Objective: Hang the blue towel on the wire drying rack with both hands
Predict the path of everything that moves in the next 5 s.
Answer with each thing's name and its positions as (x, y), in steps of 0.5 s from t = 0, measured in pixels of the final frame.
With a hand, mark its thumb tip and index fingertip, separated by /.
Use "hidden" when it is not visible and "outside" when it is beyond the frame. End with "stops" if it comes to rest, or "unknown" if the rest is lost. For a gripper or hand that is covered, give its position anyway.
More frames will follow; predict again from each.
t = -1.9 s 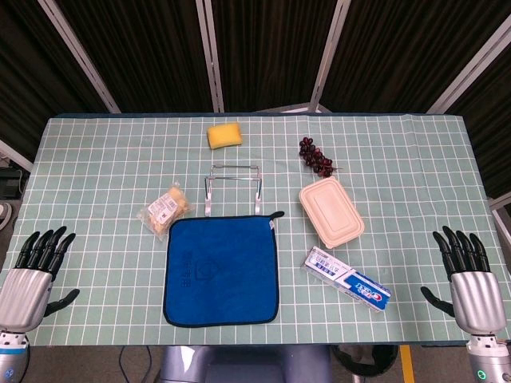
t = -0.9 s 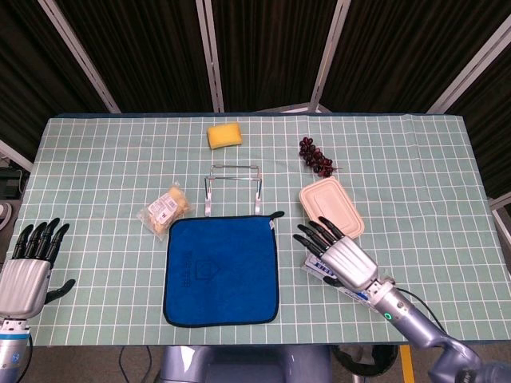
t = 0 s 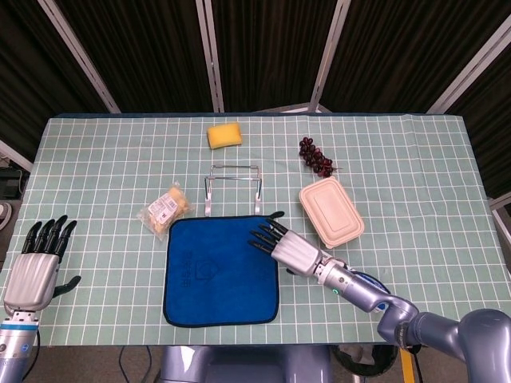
left robot hand: (79, 278)/(75, 222) (80, 276)/(77, 221) (80, 275)/(76, 219) (80, 275)/(77, 220) (80, 275)/(78, 220) (88, 273)/(88, 220) (114, 260)/(126, 221) (153, 264)/(168, 238) (169, 267)/(183, 248) (173, 267)/(188, 252) (174, 267)/(187, 253)
right robot hand: (287, 271)/(248, 242) (279, 269)/(241, 240) (271, 269)/(234, 241) (266, 269)/(232, 242) (260, 266)/(236, 248) (258, 264)/(247, 256) (257, 263)/(247, 255) (258, 262)/(248, 252) stops

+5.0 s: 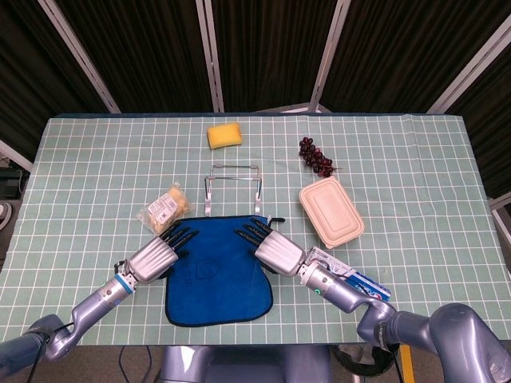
blue towel: (219, 271) (219, 271) (219, 271) (219, 271) (220, 271) (220, 271) (221, 264) (221, 227) (222, 199) (227, 176) (228, 174)
left robot hand: (174, 267)/(188, 253) (171, 266)/(184, 253) (173, 266)/(186, 253) (171, 266)/(184, 252) (176, 266)/(190, 253) (179, 264)/(188, 255) (180, 257)/(190, 245) (180, 223)/(188, 207) (180, 189)/(186, 172) (180, 168)/(185, 152) (178, 168)/(182, 152)
right robot hand: (259, 262)/(250, 252) (259, 262)/(248, 251) (259, 262)/(248, 251) (258, 262)/(248, 251) (258, 262)/(248, 252) (258, 262)/(248, 252) (255, 256)/(244, 245) (253, 219)/(245, 205) (254, 179)/(247, 163) (262, 153)/(256, 137) (268, 153)/(263, 136)

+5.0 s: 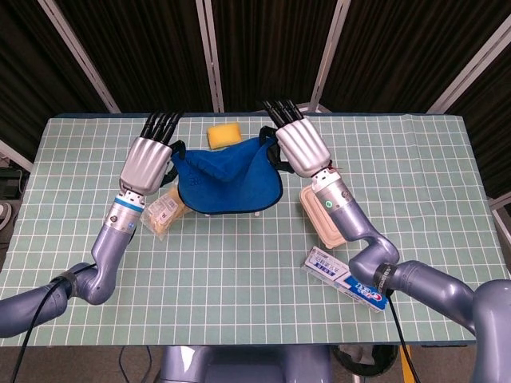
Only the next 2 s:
blue towel: (228, 174) (231, 177) (234, 185) (234, 190) (233, 191)
left robot hand: (178, 168)/(182, 152) (176, 174)/(180, 158) (183, 182)/(188, 167) (184, 185)/(189, 171) (175, 194)/(184, 144)
right robot hand: (268, 153)/(263, 136) (277, 164)/(272, 148) (279, 171)/(274, 157) (278, 176)/(271, 162) (285, 187)/(267, 149)

